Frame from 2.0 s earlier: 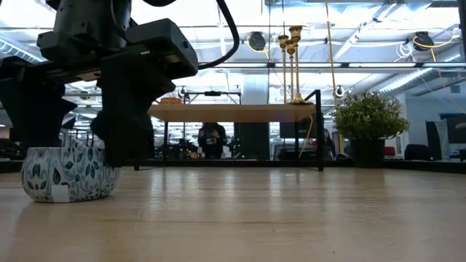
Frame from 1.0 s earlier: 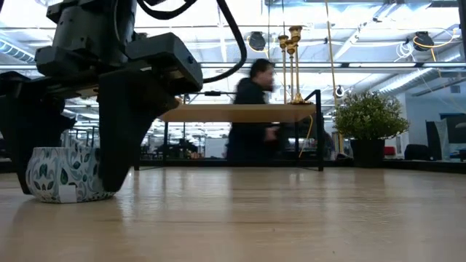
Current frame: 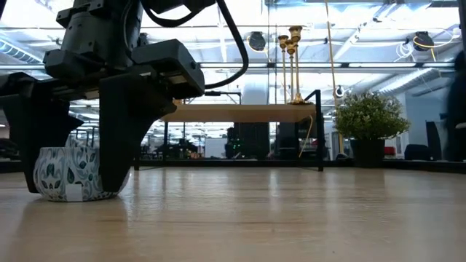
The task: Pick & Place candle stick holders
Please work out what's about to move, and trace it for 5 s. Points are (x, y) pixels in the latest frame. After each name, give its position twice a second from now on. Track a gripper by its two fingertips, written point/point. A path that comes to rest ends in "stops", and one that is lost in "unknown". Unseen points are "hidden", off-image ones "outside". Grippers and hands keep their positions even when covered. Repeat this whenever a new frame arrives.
leaf-patterned ceramic candle holder: (82, 174) (111, 128) (149, 98) (179, 75) (179, 78) (179, 82) (177, 86) (171, 93) stops
robot's left gripper: (39, 192)/(103, 190) (71, 154)/(125, 149) (131, 94)/(164, 85) (165, 84)/(187, 79) (170, 89)/(189, 86) (172, 90)/(186, 85) (165, 92)/(186, 90) (157, 100)/(179, 99) stops

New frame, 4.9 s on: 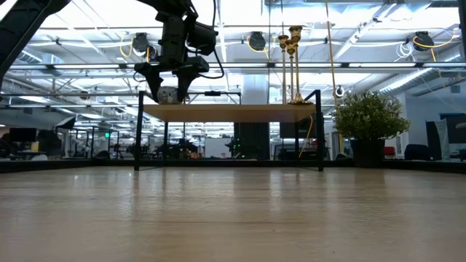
robot's left gripper: (154, 102)/(178, 101) (153, 102)/(179, 100) (154, 94)/(178, 91) (168, 78)/(182, 72) (190, 93)/(191, 92) (184, 96)/(184, 96) (181, 98)/(181, 98) (175, 98)/(175, 98) (192, 76)/(192, 76) (188, 83)/(188, 83) (194, 94)/(194, 94)

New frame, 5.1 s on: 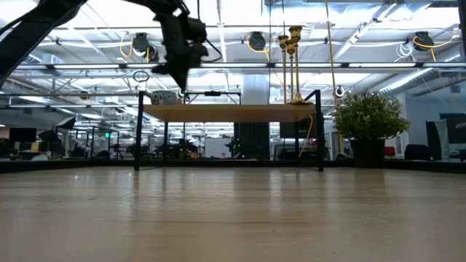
robot's left gripper: (188, 92)/(188, 92) (181, 67)/(181, 67) (187, 62)/(187, 62) (181, 75)/(181, 75) (163, 69)/(163, 69) (153, 85)/(153, 85) (186, 83)/(186, 83) (207, 84)/(207, 84) (196, 95)/(196, 95) (196, 95)/(196, 95) (192, 98)/(192, 98)

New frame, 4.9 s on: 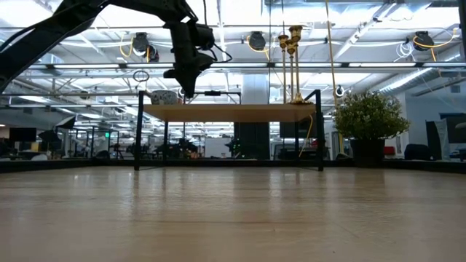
robot's left gripper: (192, 98)/(192, 98) (194, 98)/(194, 98) (197, 104)/(197, 104) (197, 105)/(197, 105) (193, 106)/(193, 106) (193, 105)/(193, 105) (211, 35)/(211, 35) outside outside outside outside

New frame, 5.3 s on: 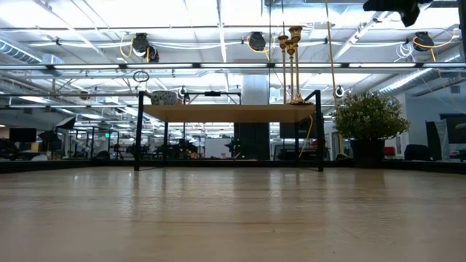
robot's left gripper: outside outside outside outside outside outside outside outside outside outside (132, 38)/(132, 38)
robot's right gripper: (364, 1)/(364, 1) (370, 14)/(370, 14) (377, 68)/(377, 68) (364, 78)/(364, 78) (360, 69)/(360, 69) (374, 66)/(374, 66) (368, 64)/(368, 64) (372, 65)/(372, 65) (371, 63)/(371, 63) (371, 59)/(371, 59) (371, 59)/(371, 59)

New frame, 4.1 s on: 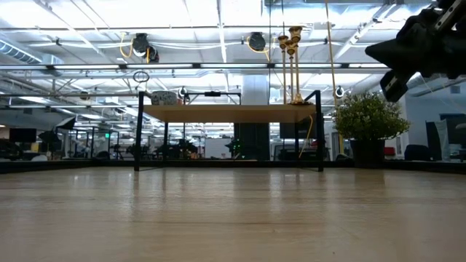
robot's left gripper: outside outside (132, 54)/(131, 54) (130, 66)/(129, 65) (128, 100)/(128, 100) (116, 129)/(116, 129) (117, 128)/(117, 126) stops

